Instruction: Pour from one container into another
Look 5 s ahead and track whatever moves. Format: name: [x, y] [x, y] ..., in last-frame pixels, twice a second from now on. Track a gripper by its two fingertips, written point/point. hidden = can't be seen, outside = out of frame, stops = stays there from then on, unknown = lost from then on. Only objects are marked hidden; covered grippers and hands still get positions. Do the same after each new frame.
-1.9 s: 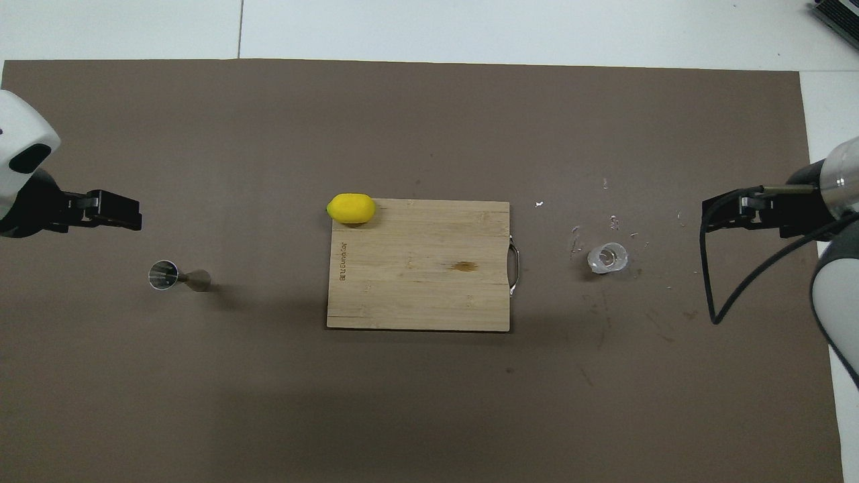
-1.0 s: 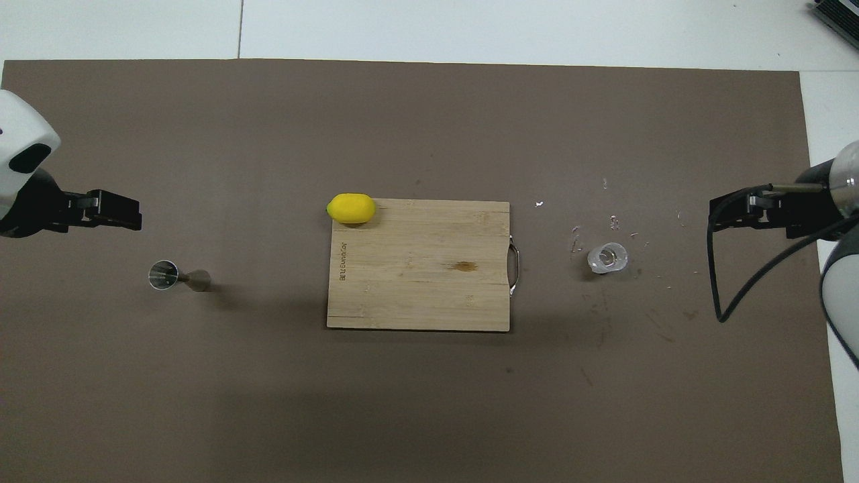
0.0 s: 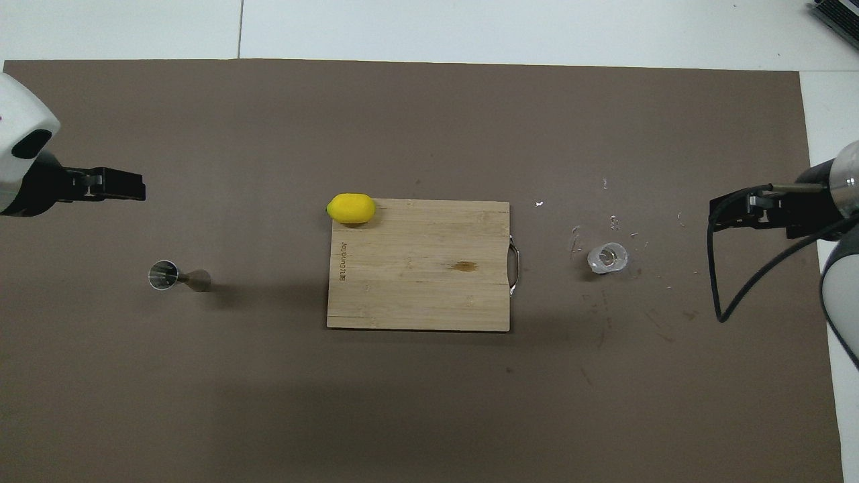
robot's left gripper: [138, 190]/[69, 192] [163, 171]/[96, 170] [191, 175]/[125, 171] [197, 186]/[132, 178] [221, 193]/[156, 181] [221, 209]/[158, 192] [170, 220]/[114, 197] [154, 234]/[120, 205] [111, 259]/[101, 218] [118, 283]/[119, 233] [115, 293]/[118, 239]

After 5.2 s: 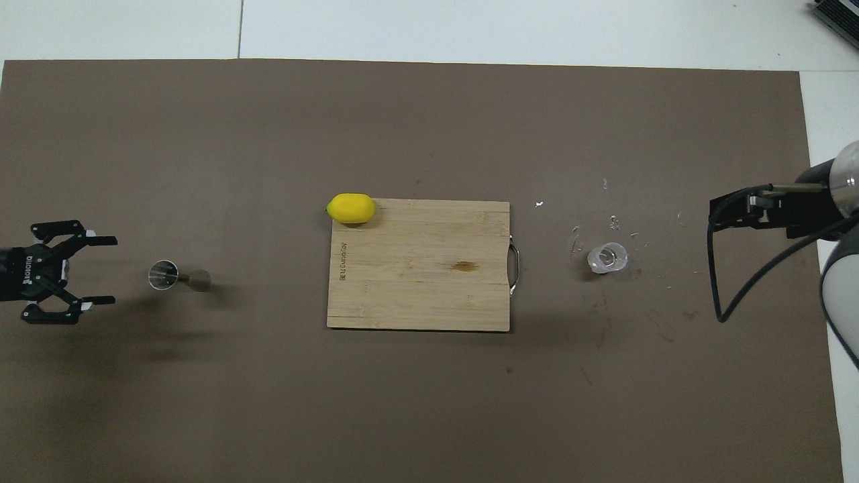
metal jigger: [177, 278] [177, 278] [177, 278] [177, 278] [177, 278] [177, 278] [177, 278] [177, 278] [184, 269] [196, 255] [254, 258]
robot's left gripper: [111, 296]/[114, 242] [124, 302]/[124, 249] [138, 313]/[139, 261] [153, 312]/[155, 260] [165, 305]/[167, 253] [169, 304]/[172, 252] [171, 300]/[173, 254] [176, 289]/[176, 261] [171, 283]/[171, 255] [195, 267]/[197, 237] [257, 271]/[261, 239]

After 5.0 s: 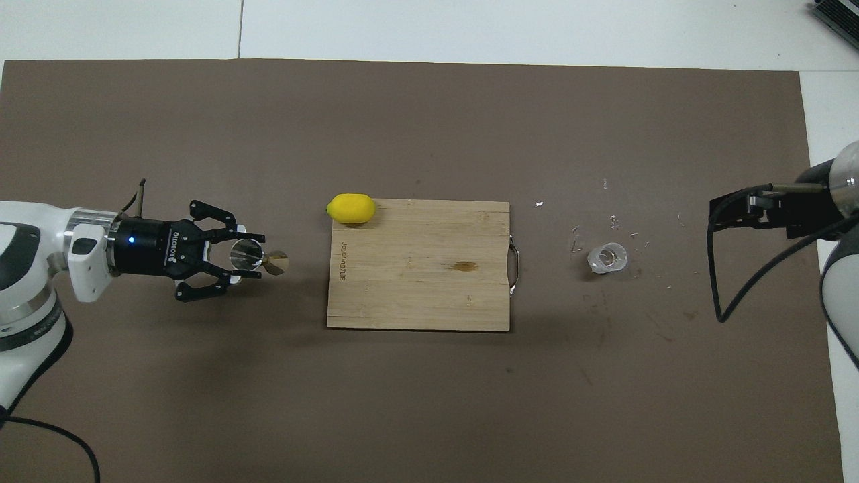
metal jigger: [256, 258] [351, 259] [412, 255] [434, 252] [451, 247] [455, 245] [453, 241] stops
robot's left gripper: [260, 271]/[264, 239] [364, 269]/[362, 239] [430, 261]/[421, 233] [451, 257]/[439, 231] [470, 250]/[458, 224] [472, 251]/[460, 226] [461, 257]/[437, 211] [427, 243]/[405, 197] [401, 242]/[383, 195] [302, 234]/[295, 184] [211, 230]/[213, 179]
robot's right gripper: [788, 229]/[714, 223] [788, 229]/[714, 223] [788, 229]/[714, 223] [792, 231]/[719, 224] [799, 232]/[726, 223] [753, 247]/[695, 209] [699, 263]/[662, 213] [676, 260]/[645, 213] stops

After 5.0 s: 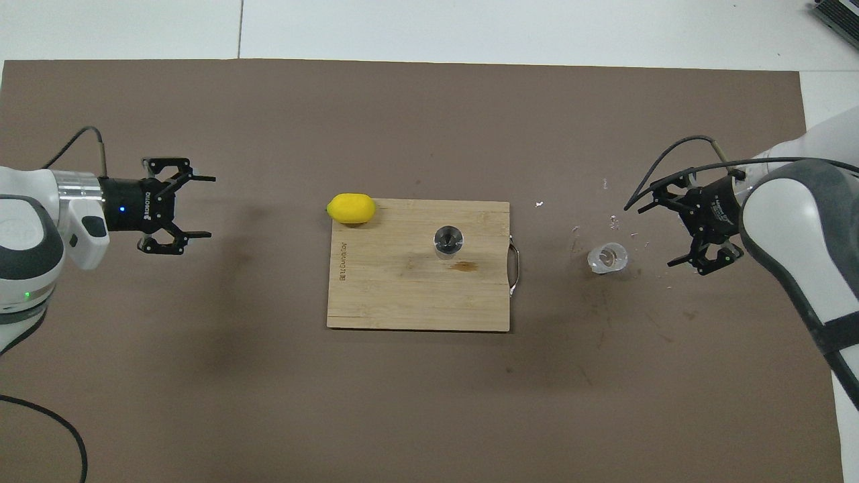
small clear glass: [608, 258] [608, 258] [608, 258] [608, 258] [608, 258] [608, 258] [609, 256] [606, 244] [559, 224] [507, 218] hidden
robot's left gripper: [208, 230]/[211, 178] [151, 213]/[160, 155] [94, 205]/[99, 139] [67, 216]/[42, 158] [100, 216]/[49, 181] [74, 210]/[12, 177] [85, 217]/[15, 196] [90, 215]/[18, 201] [103, 217]/[31, 202] [111, 216]/[36, 201] [112, 217]/[38, 203]
robot's right gripper: [670, 260]/[643, 212] [673, 265]/[653, 216] [653, 273]/[639, 227] [650, 282]/[639, 237] [621, 284]/[612, 241] [612, 283]/[603, 243] [600, 278]/[593, 245] [602, 261]/[598, 236] [547, 240]/[545, 212] [500, 236]/[497, 208] [487, 242]/[481, 214]

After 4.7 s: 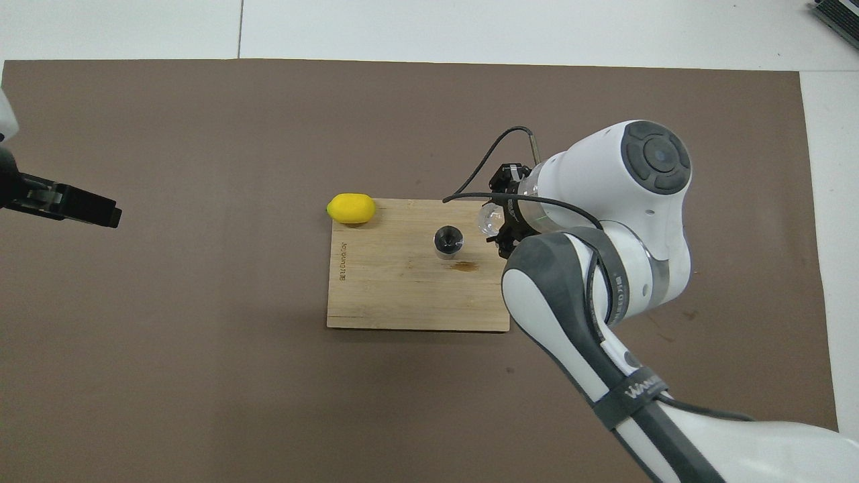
small clear glass: [498, 219] hidden hidden hidden hidden [479, 224] [479, 225] [479, 225] hidden hidden [580, 223]
robot's right gripper: [493, 237]/[489, 208] [485, 245]/[477, 217] [482, 243]/[470, 217] [482, 241]/[468, 216] [483, 238]/[467, 214] [485, 236]/[468, 213] [483, 238]/[465, 216] [478, 243]/[461, 220] [484, 241]/[472, 215] [515, 235]/[508, 208] [563, 237]/[558, 211]

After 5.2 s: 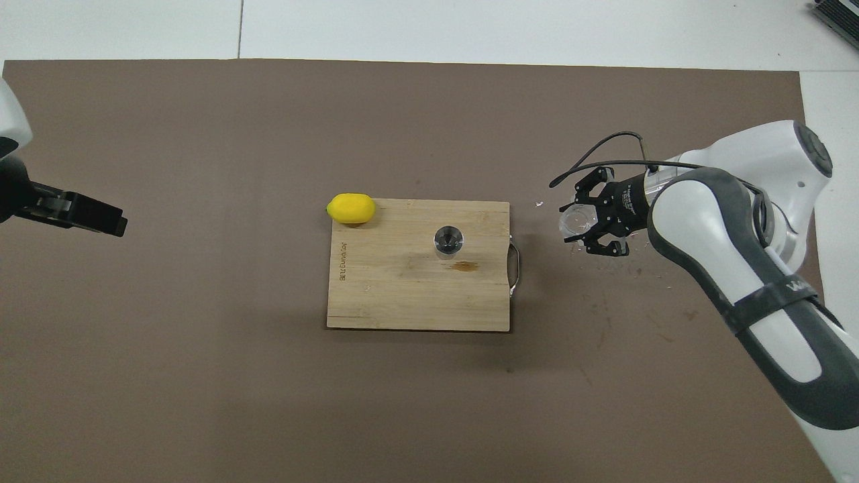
small clear glass: [580, 223] [602, 227] [612, 241] [605, 248] stops
robot's right gripper: [567, 238]/[563, 212] [591, 244]/[588, 217] [598, 255]/[596, 230] [593, 262]/[592, 238] [606, 266]/[605, 218] [623, 266]/[606, 215] [672, 252]/[624, 223] [763, 223]/[695, 209] [823, 224]/[746, 211] [819, 235]/[742, 223] [801, 242]/[724, 232]

